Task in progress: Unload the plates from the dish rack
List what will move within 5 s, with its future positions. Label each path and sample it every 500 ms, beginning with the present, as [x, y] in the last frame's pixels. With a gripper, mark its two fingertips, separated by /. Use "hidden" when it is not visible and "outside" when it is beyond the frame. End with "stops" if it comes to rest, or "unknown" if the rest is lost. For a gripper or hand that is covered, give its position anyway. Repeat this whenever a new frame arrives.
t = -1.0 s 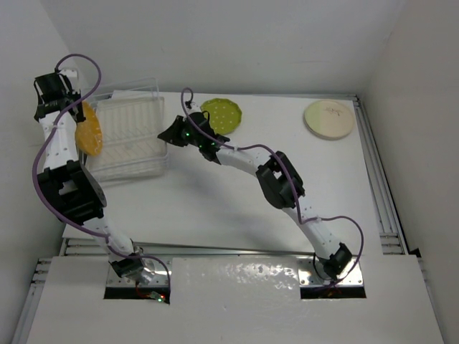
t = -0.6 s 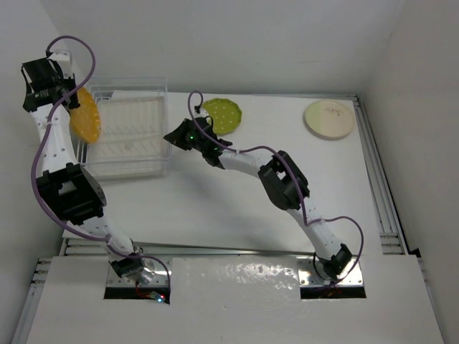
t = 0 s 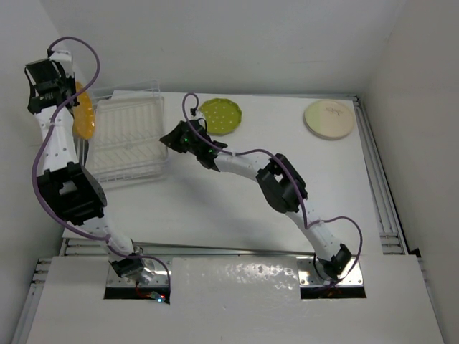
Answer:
orange dotted plate: [82, 110] [70, 81] [81, 83] [92, 87] [114, 86] [161, 90] [178, 101] [185, 105] [209, 102] [226, 109] [221, 110]
robot's left gripper: [63, 96]/[68, 96] [45, 68]/[50, 68] [58, 77]/[63, 77] [70, 75]/[75, 74] [91, 74]/[95, 73] [151, 79]/[153, 79] [163, 83]/[165, 83] [156, 84]/[168, 83] [130, 77]/[152, 75] [88, 87]/[114, 83] [90, 90]/[116, 86]
robot's right gripper: [163, 138]/[163, 138] [160, 127]/[160, 127] [161, 129]/[162, 130] [158, 127]/[172, 138] [165, 126]/[186, 128] [200, 99]/[217, 99] [199, 106]/[199, 106] [208, 118]/[209, 118] [233, 110]/[233, 111] [238, 121]/[239, 123] [233, 121]/[234, 122]

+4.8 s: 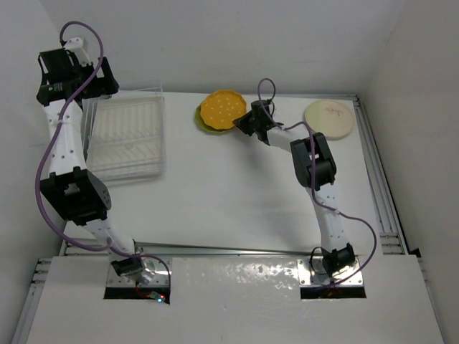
orange dotted plate: [223, 110] [216, 110] [209, 101] [212, 108] stops
robot's left gripper: [90, 89]/[116, 85] [91, 91]/[116, 87] [92, 92]/[117, 88] [92, 92]/[117, 89] [92, 92]/[117, 89] [92, 92]/[117, 89] [91, 92]/[117, 89] [85, 97]/[112, 95] [83, 115]/[112, 114] [76, 114]/[107, 111] [78, 127]/[108, 121]
robot's right gripper: [236, 121]/[237, 122] [229, 121]/[230, 122] [222, 110]/[223, 111] [225, 120]/[226, 121] [221, 113]/[227, 121] [219, 110]/[226, 120] [218, 107]/[227, 116] [276, 99]/[295, 108] [313, 157]/[339, 163] [333, 163]/[360, 170] [335, 165]/[363, 173]

